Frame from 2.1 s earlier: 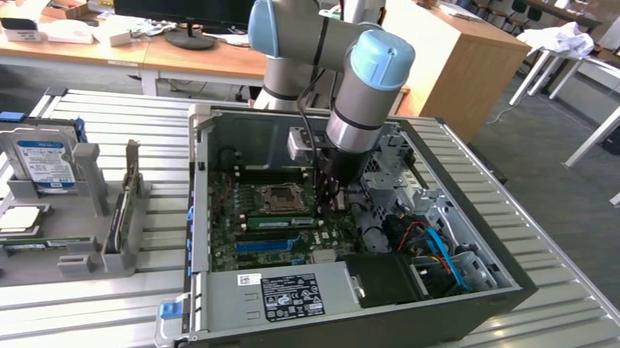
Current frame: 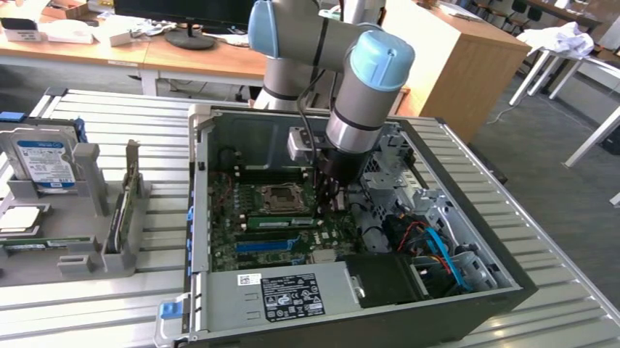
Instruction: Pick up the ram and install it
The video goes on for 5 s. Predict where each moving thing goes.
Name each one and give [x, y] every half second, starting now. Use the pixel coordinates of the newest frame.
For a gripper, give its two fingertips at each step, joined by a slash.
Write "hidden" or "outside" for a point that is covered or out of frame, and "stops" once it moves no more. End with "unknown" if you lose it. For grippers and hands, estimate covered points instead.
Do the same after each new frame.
gripper: [317, 217]/[317, 218] [318, 215]/[318, 216] [318, 213]/[318, 213] [319, 213]/[319, 213] [317, 213]/[317, 213] [310, 213]/[310, 213] [304, 213]/[304, 213] [298, 213]/[298, 214] [291, 214]/[291, 214] [285, 214]/[285, 214] [280, 214]/[280, 214]

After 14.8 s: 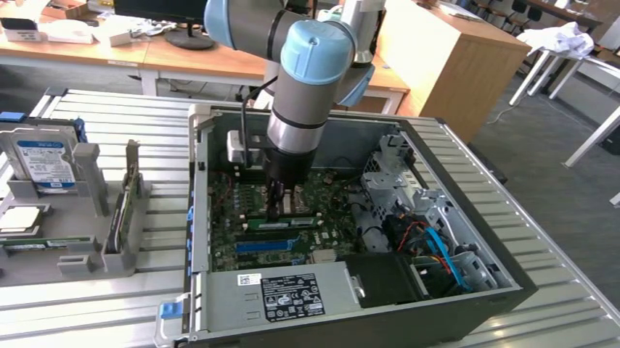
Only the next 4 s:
gripper: [271, 221]/[271, 221] [271, 221]/[271, 222] [271, 221]/[271, 221] [272, 219]/[272, 219] [273, 214]/[273, 215] [274, 210]/[274, 210] [275, 203]/[275, 204] [276, 197]/[276, 197] [278, 190]/[278, 190]

